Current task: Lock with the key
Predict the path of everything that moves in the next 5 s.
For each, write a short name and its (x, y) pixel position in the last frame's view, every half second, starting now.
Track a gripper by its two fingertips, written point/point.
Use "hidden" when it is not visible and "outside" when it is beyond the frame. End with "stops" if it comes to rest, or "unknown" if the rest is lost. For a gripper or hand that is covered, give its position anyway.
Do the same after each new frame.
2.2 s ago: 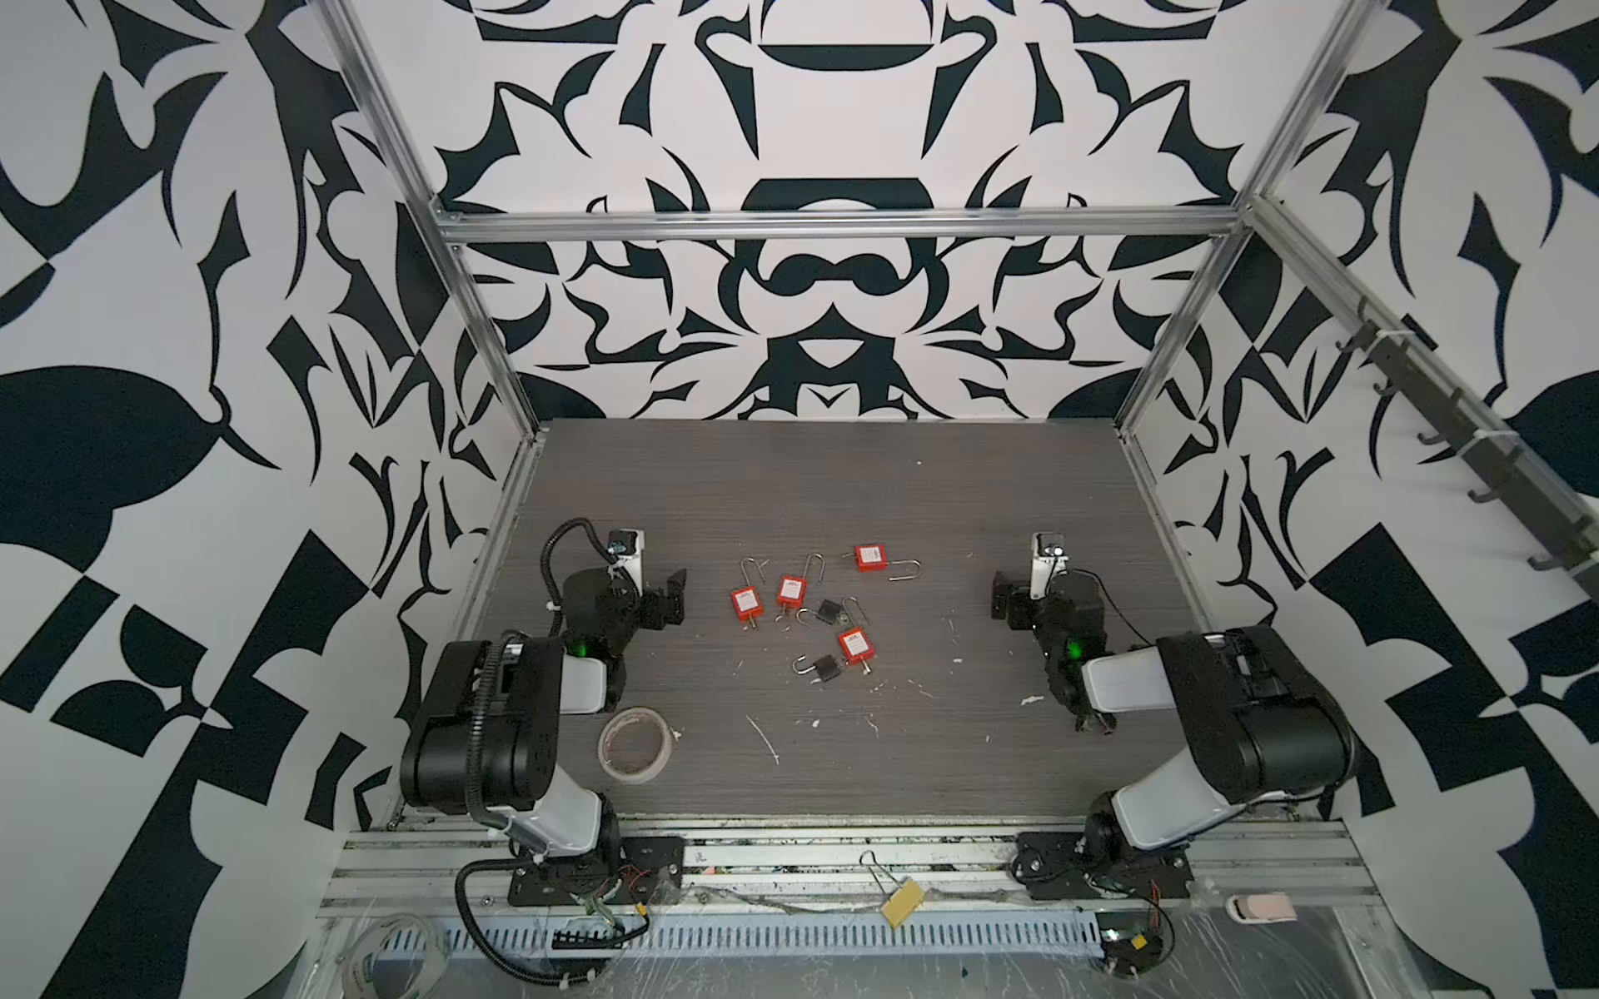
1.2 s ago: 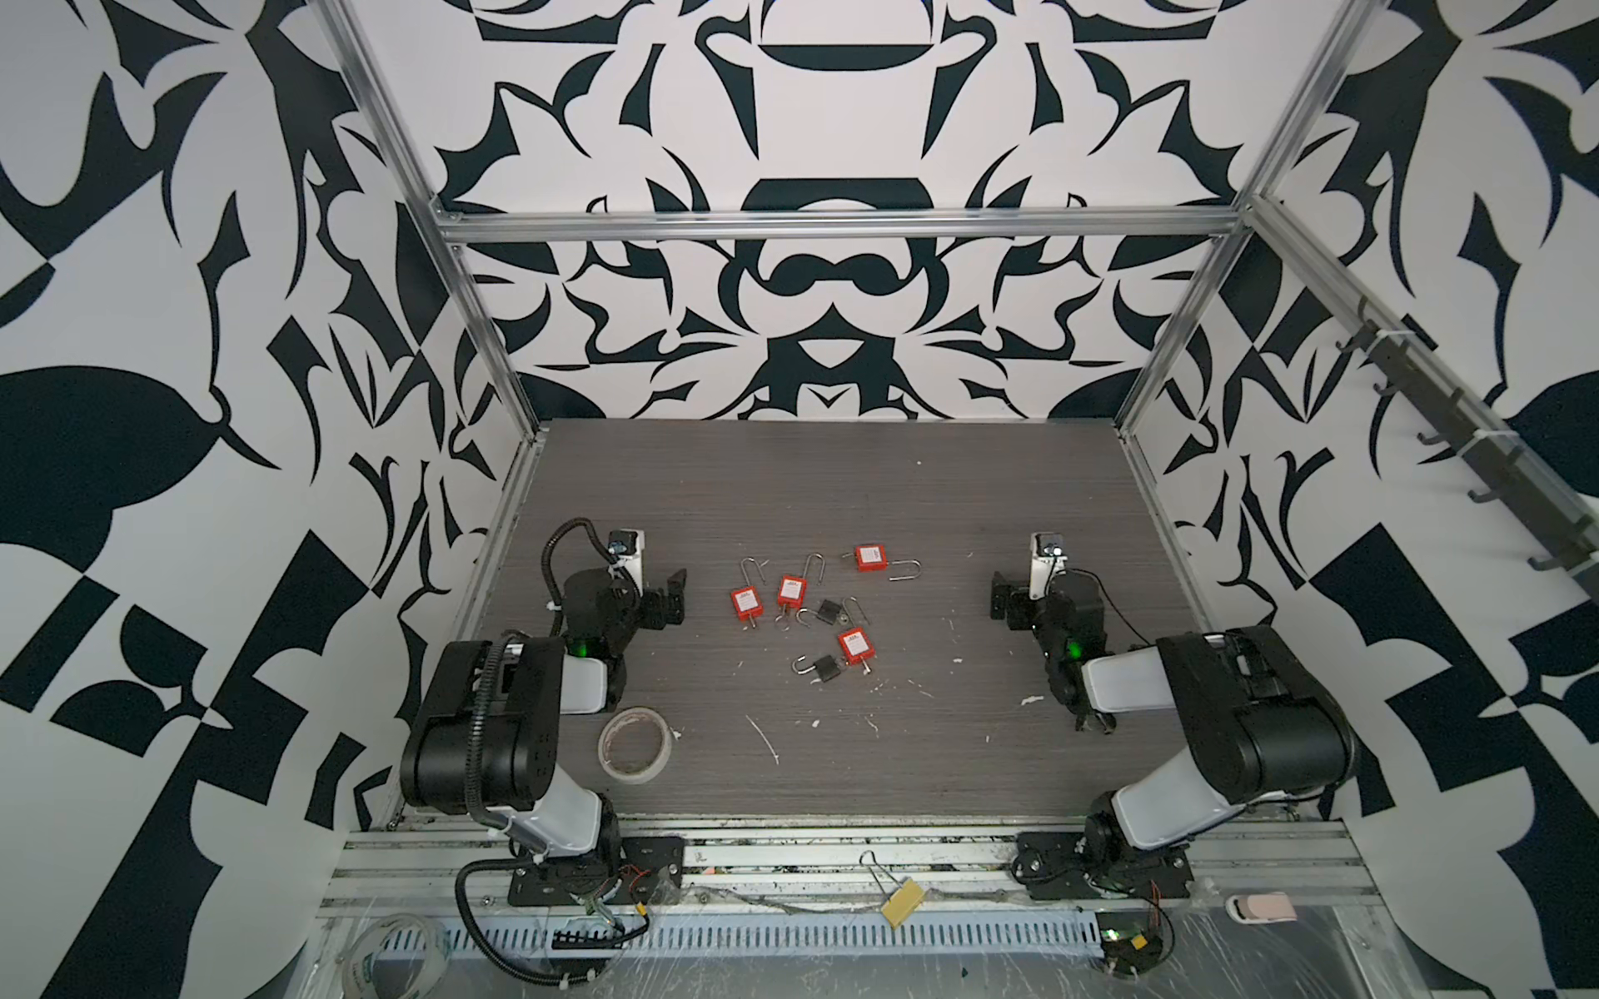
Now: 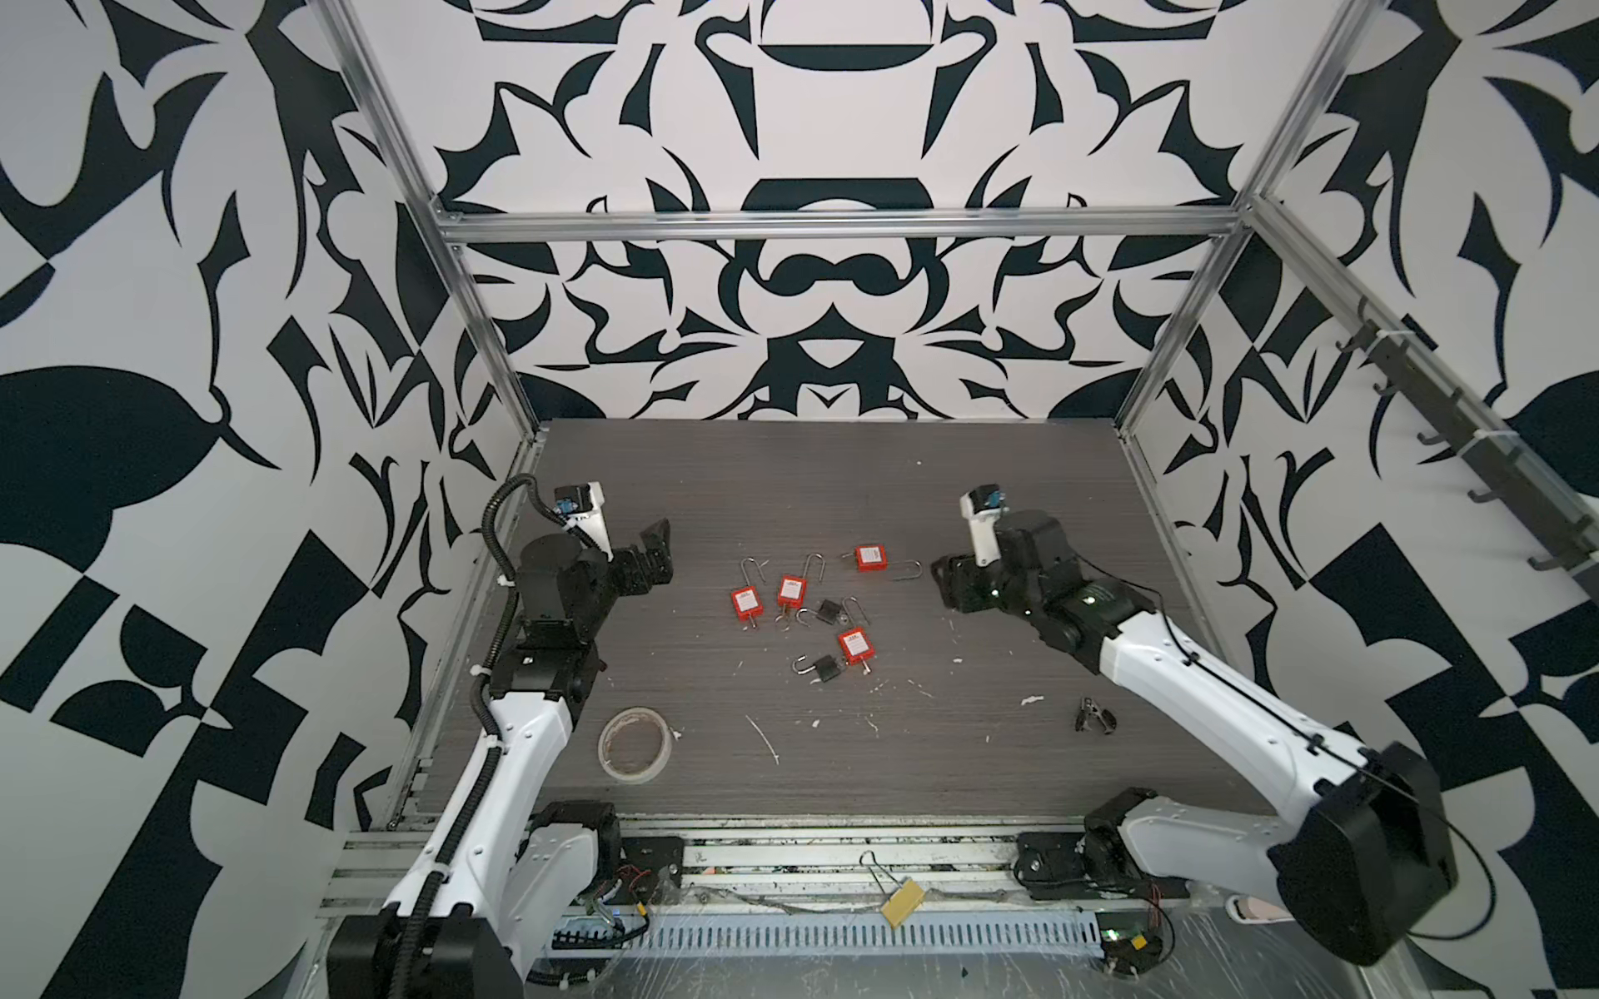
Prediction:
red padlock: (855, 644) (855, 644) (855, 644) (855, 644) (855, 644) (856, 646) (857, 647) hidden (877, 620) stops
robot's left gripper: (602, 531)/(667, 523) (650, 562)/(713, 558) (656, 572)/(718, 567) (658, 577)/(720, 571) (661, 574)/(722, 568) (663, 573)/(726, 566) (677, 565)/(738, 564) (736, 565)/(770, 584) (798, 577)/(807, 602) (821, 578)/(825, 606) (826, 584)/(830, 609)
robot's right gripper: (934, 569)/(973, 563) (853, 637)/(891, 624) (839, 641)/(875, 629) (839, 647)/(871, 634) (844, 647)/(872, 636) (845, 650)/(870, 639) (847, 652)/(867, 642) (874, 636)/(892, 620) (879, 633)/(888, 608) (871, 631)/(877, 604) (871, 630)/(875, 602)

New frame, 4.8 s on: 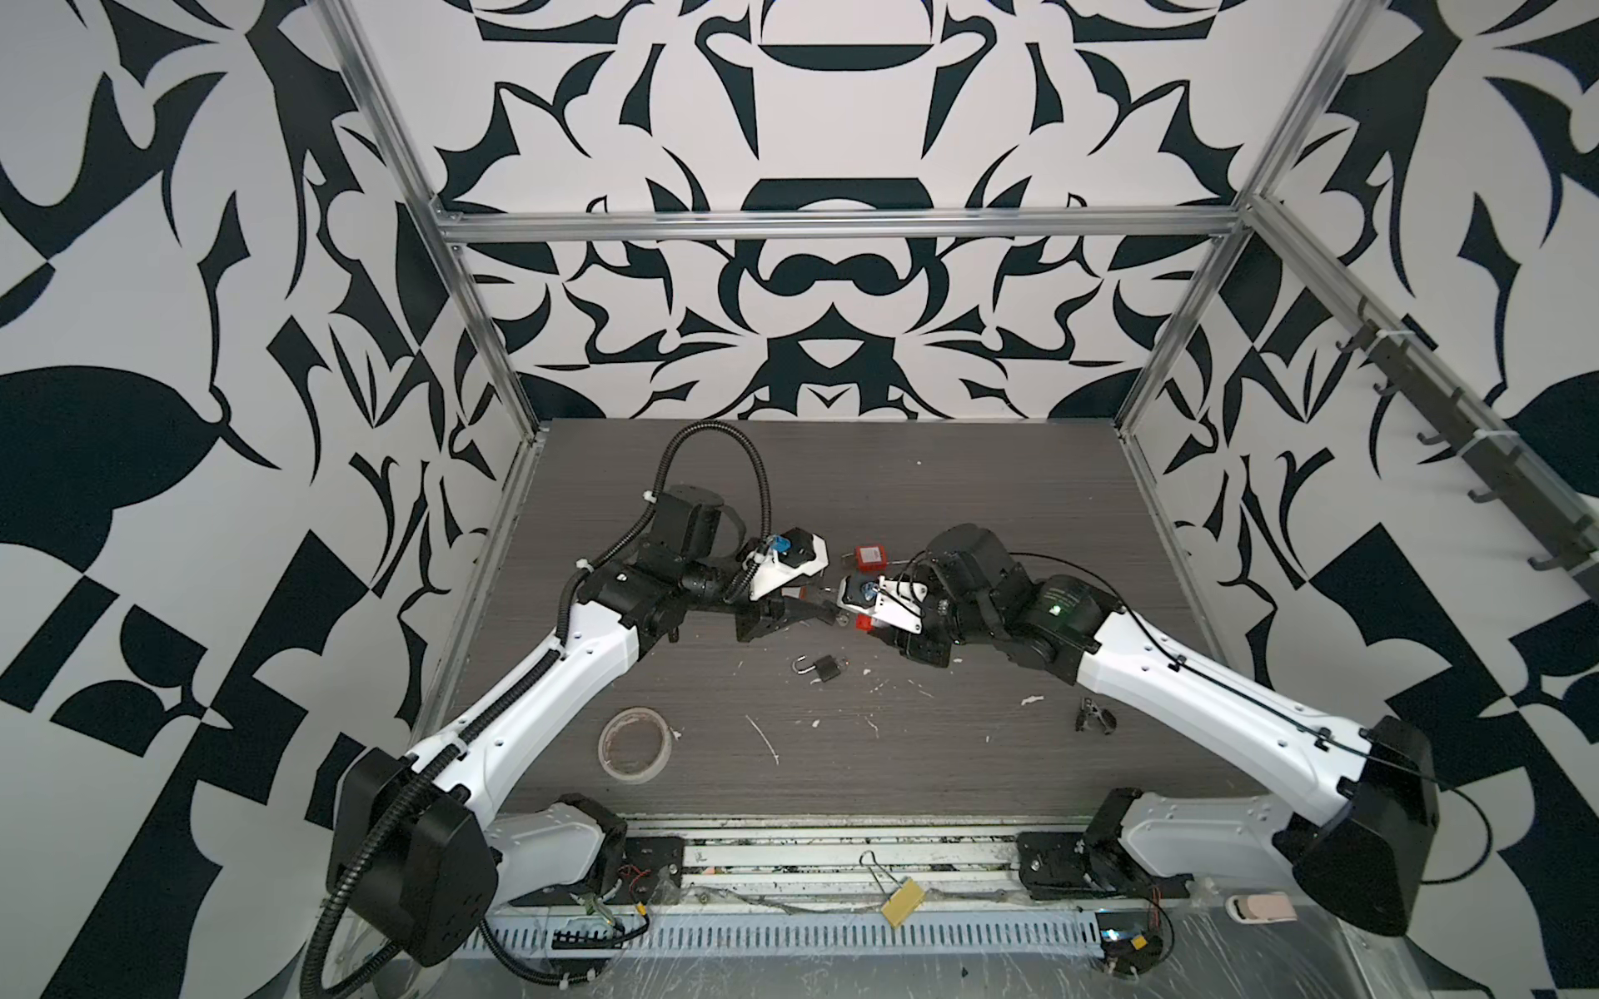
robot's left gripper: (822, 583)/(827, 611) (829, 589)/(832, 603) (833, 599)/(834, 601) (839, 606)/(840, 609) (841, 616)/(841, 618) (844, 625)/(844, 628) (846, 630)/(846, 632) (856, 637)/(856, 640) (857, 632)/(857, 635) (857, 630)/(857, 633) (857, 617)/(856, 620)
robot's right gripper: (871, 631)/(876, 603) (871, 630)/(876, 602) (873, 633)/(877, 603) (875, 641)/(886, 577) (894, 649)/(898, 606) (891, 654)/(892, 632) (891, 651)/(890, 636) (889, 656)/(888, 641) (888, 647)/(887, 632) (888, 649)/(887, 632) (878, 615)/(879, 574)

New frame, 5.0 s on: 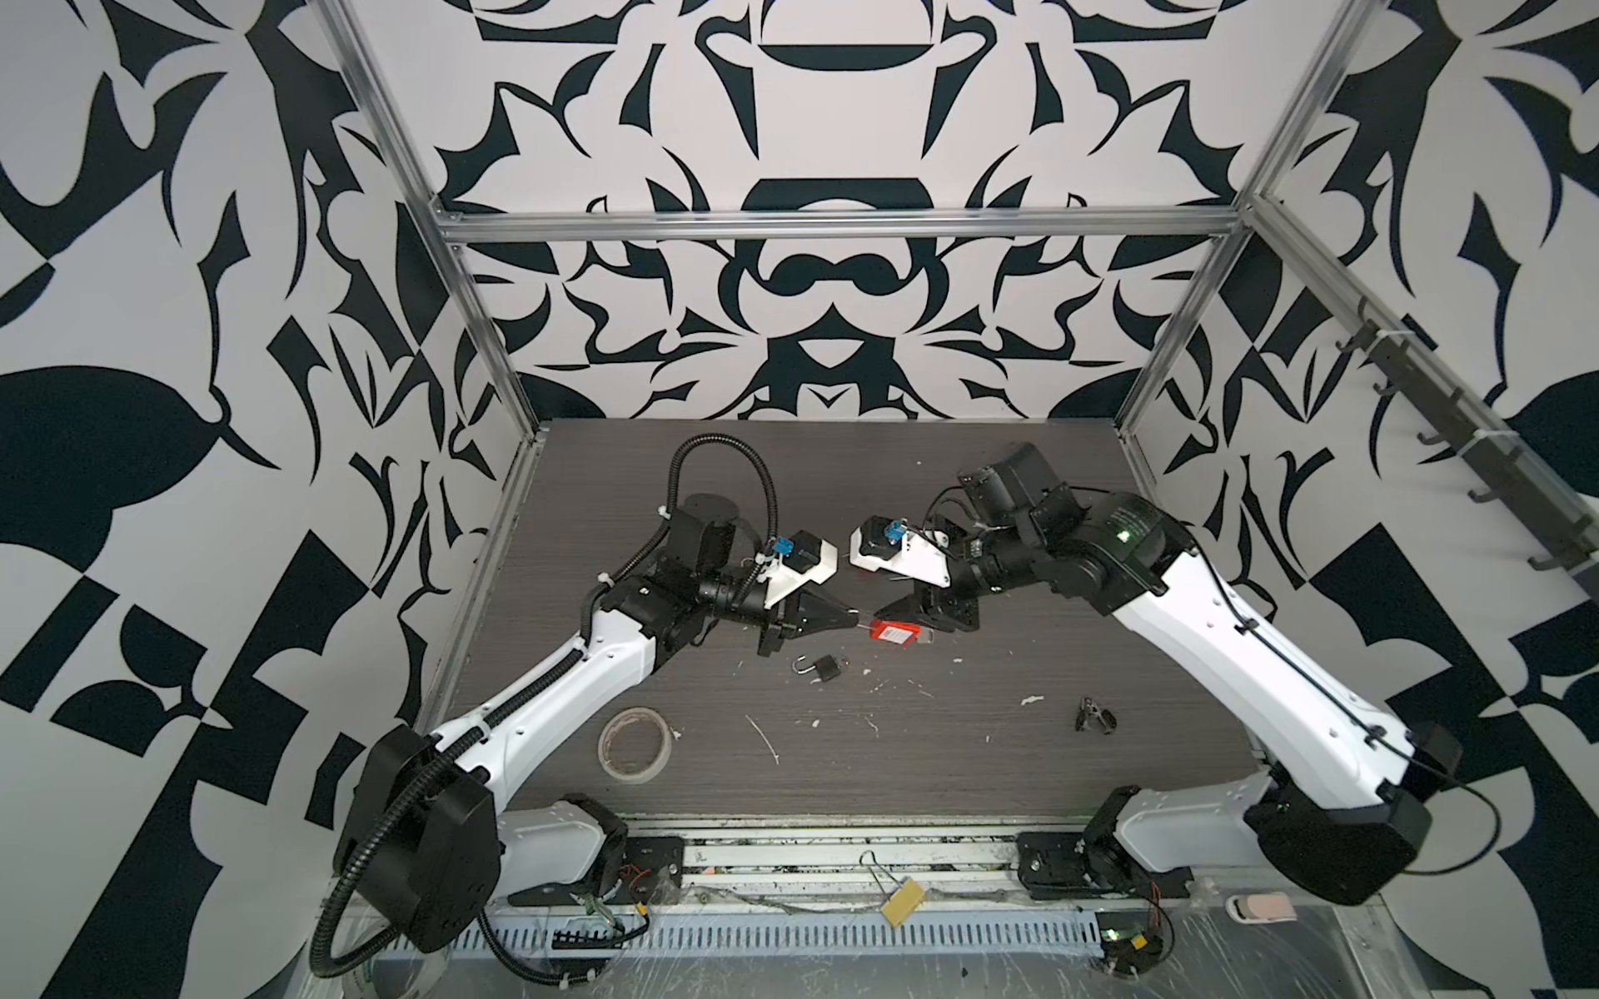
red padlock: (887, 629) (891, 625) (890, 629) (892, 629) (902, 622) (912, 627) stops
robot's right gripper: (878, 615)/(879, 574) (918, 640)/(917, 600) (897, 639)/(895, 618) (895, 634)/(894, 619) (939, 638)/(939, 594) (957, 649)/(959, 612) (941, 650)/(943, 626) (958, 648)/(961, 610) stops

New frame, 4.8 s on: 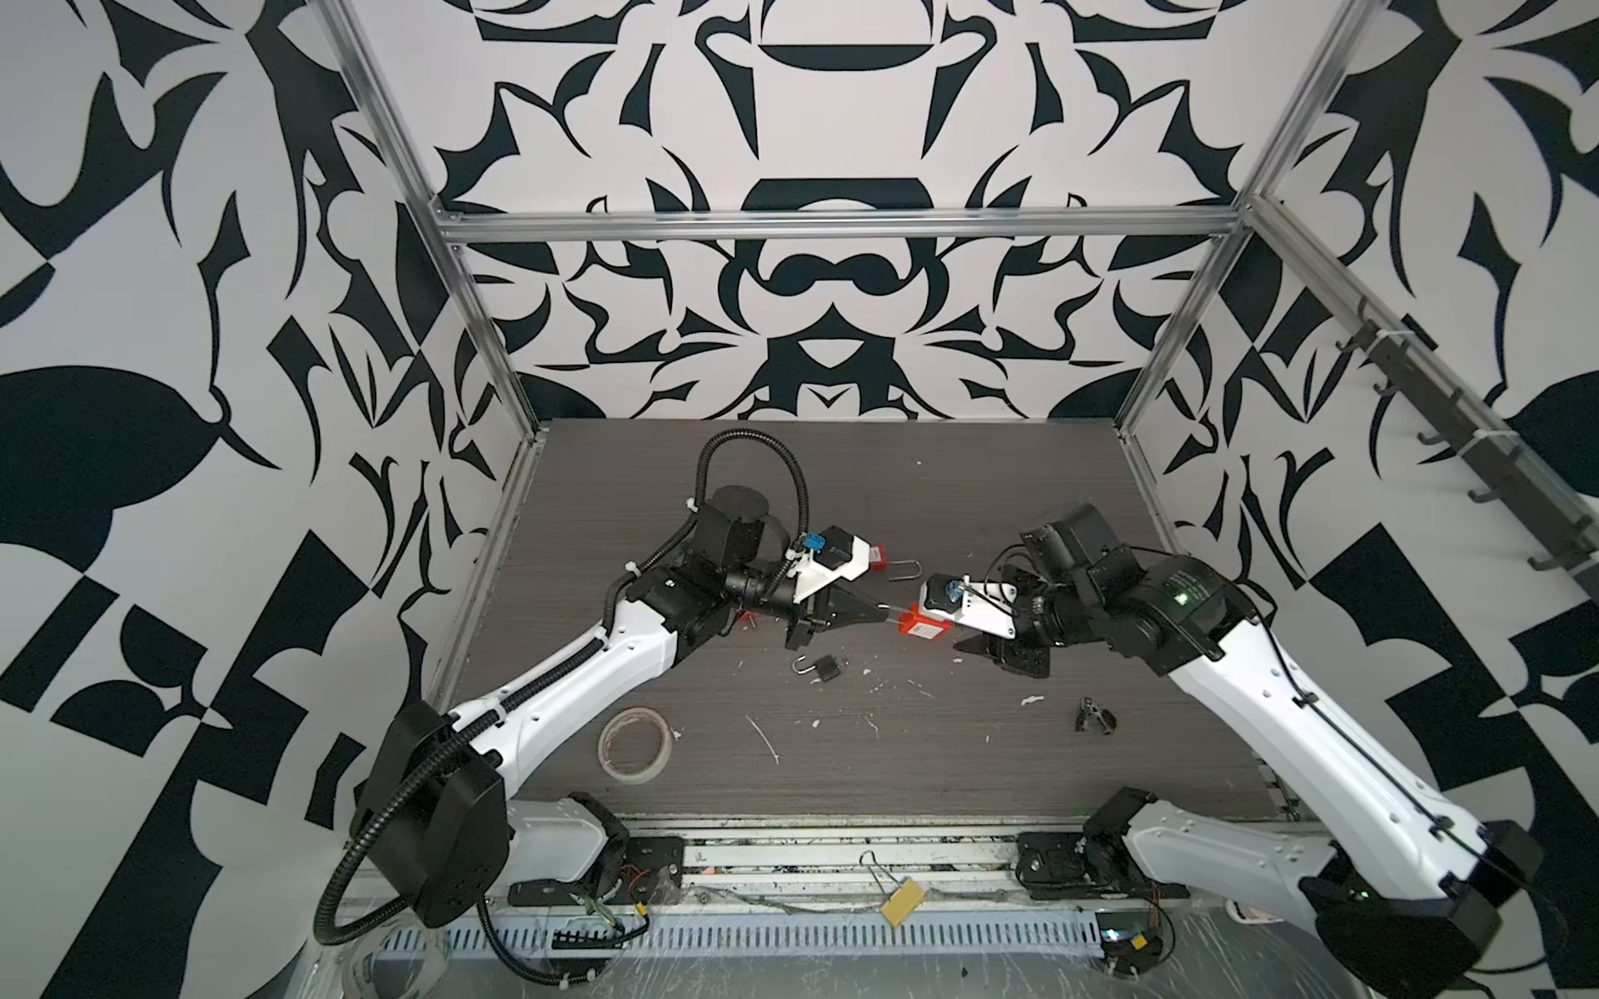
red padlock: (917, 622) (917, 627) (914, 637) (909, 644) (901, 642) (899, 616) (913, 629) (922, 649) (927, 665) stops
robot's left gripper: (887, 613)/(887, 615) (886, 618)/(886, 621) (885, 626)/(884, 628) (877, 632)/(877, 635) (869, 633)/(869, 635) (867, 605)/(867, 607) (898, 605)/(898, 607) (911, 642)/(912, 643) (922, 640)/(923, 641) (919, 634)/(921, 640) (923, 589)/(931, 604)
robot's right gripper: (956, 647)/(958, 618) (951, 644)/(952, 631) (951, 646)/(951, 645) (945, 655)/(945, 654) (963, 663)/(963, 663) (990, 662)/(990, 662) (1004, 637)/(1004, 637) (1008, 658)/(1008, 658) (1007, 665)/(1007, 665) (1005, 662)/(1006, 662) (997, 640)/(998, 639)

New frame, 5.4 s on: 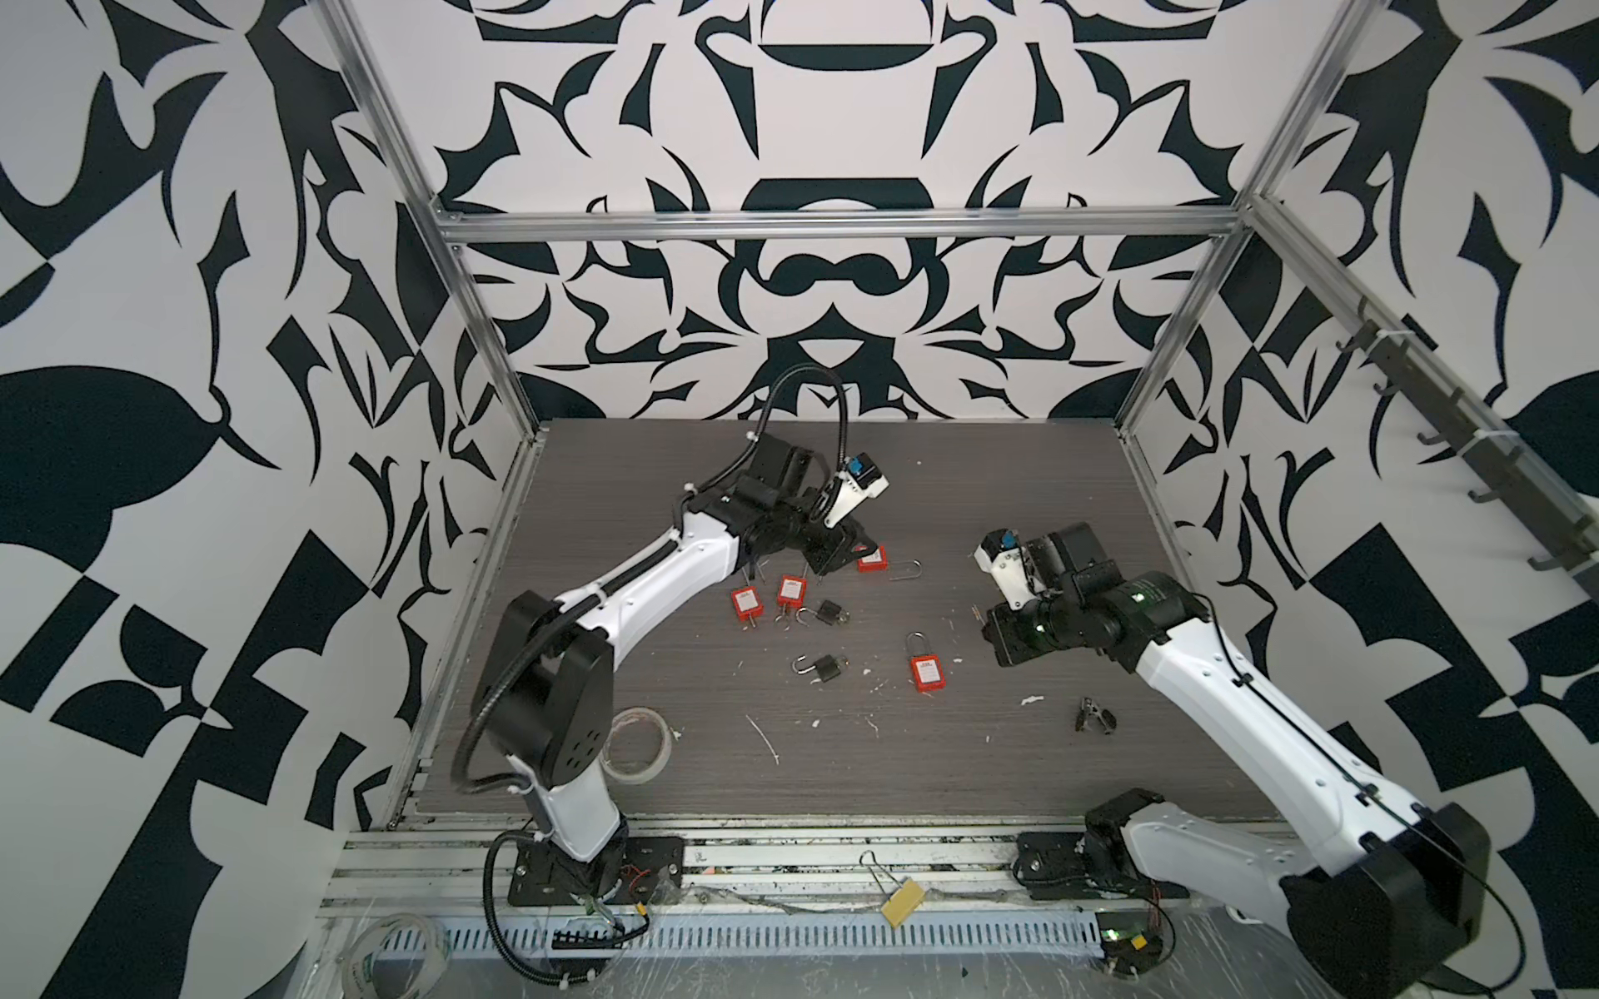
robot's left gripper: (863, 532)/(875, 549) (804, 518)/(832, 546) (793, 528)/(824, 552) (777, 546)/(810, 569) (741, 564)/(779, 581) (716, 573)/(753, 576) (728, 579)/(763, 580) stops
robot's right gripper: (985, 634)/(985, 634) (967, 657)/(968, 656) (953, 672)/(959, 672) (952, 657)/(974, 656) (871, 652)/(891, 629) (829, 679)/(829, 642) (823, 686)/(816, 650) (830, 689)/(823, 657) (829, 686)/(823, 653) (830, 690)/(824, 664) (830, 694)/(827, 676)

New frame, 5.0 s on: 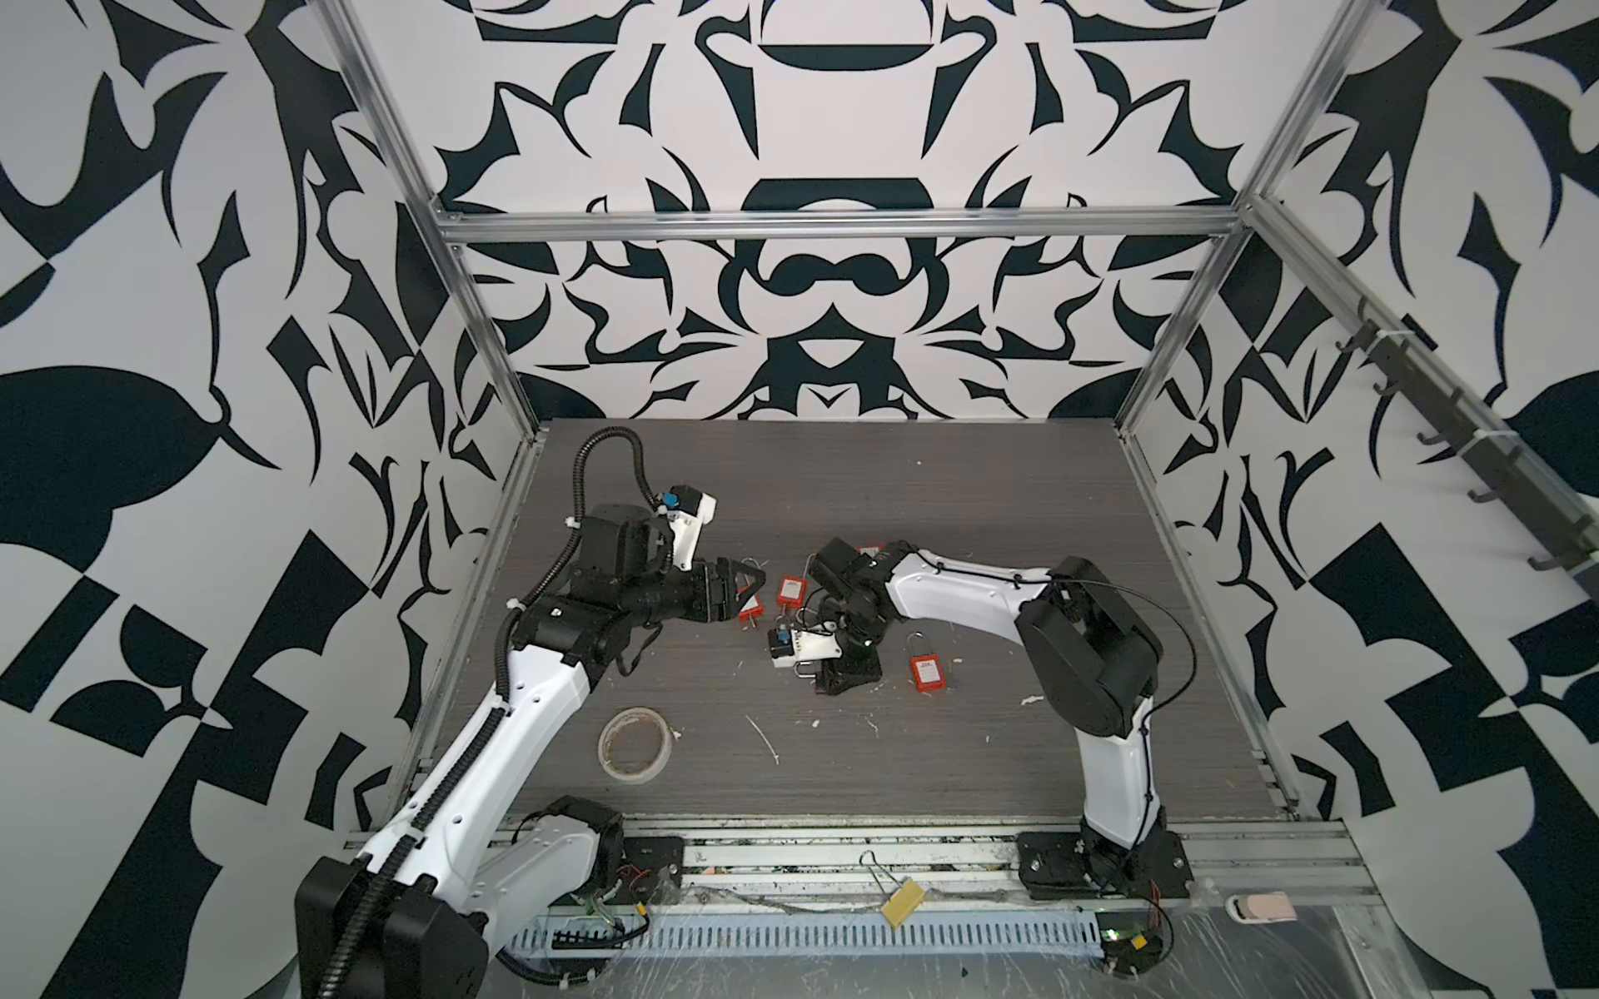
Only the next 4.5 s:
small black padlock: (822, 672) (824, 671) (837, 654) (860, 642) (862, 642) (866, 642) (872, 646) (874, 653) stops
robot's left gripper: (730, 573)/(763, 577) (728, 569)/(764, 581) (734, 554)/(767, 587) (777, 571)/(793, 618) (807, 605)/(815, 649) (842, 619)/(843, 651) (848, 622)/(849, 641) (852, 629)/(852, 643) (851, 637)/(851, 643) (848, 657)/(848, 661)
robot's right gripper: (830, 694)/(827, 676) (830, 690)/(827, 673) (849, 664)/(847, 646) (872, 658)/(870, 641) (878, 654)/(876, 636) (881, 661)/(879, 644) (881, 667)/(879, 649) stops

